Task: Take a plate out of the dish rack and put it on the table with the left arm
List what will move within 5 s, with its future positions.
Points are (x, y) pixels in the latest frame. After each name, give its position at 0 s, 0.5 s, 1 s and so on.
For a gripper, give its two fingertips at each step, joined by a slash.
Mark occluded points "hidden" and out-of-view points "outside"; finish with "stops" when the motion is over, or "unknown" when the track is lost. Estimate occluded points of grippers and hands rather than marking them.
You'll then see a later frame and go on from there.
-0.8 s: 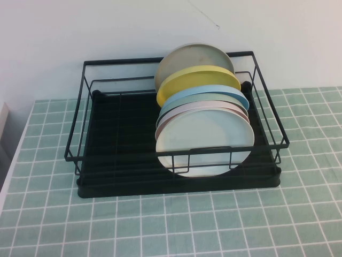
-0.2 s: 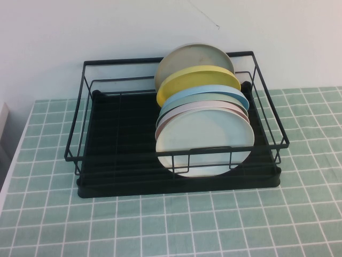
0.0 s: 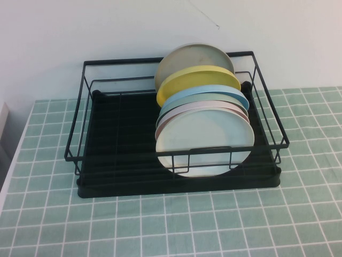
white plate: (205, 142) (205, 142) (205, 142) (205, 142) (205, 142) (205, 142) (205, 142) (209, 142) (215, 141) (220, 117) (226, 140)
robot's left gripper: outside outside outside outside (32, 88)/(32, 88) (132, 73)/(132, 73) (158, 116)/(164, 121) (174, 128)/(185, 143) (177, 121)/(189, 135) (185, 122)/(188, 126) (189, 111)/(192, 115)

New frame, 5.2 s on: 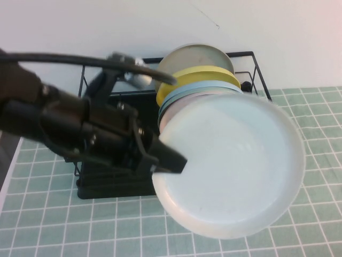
white plate: (229, 166) (218, 201) (217, 219) (213, 226) stops
robot's left gripper: (177, 162)/(181, 165) (183, 211)/(186, 210) (183, 240)/(187, 239) (163, 230)/(181, 223) (104, 190)/(106, 190) (63, 139)/(64, 139) (51, 160)/(51, 160) outside outside outside outside

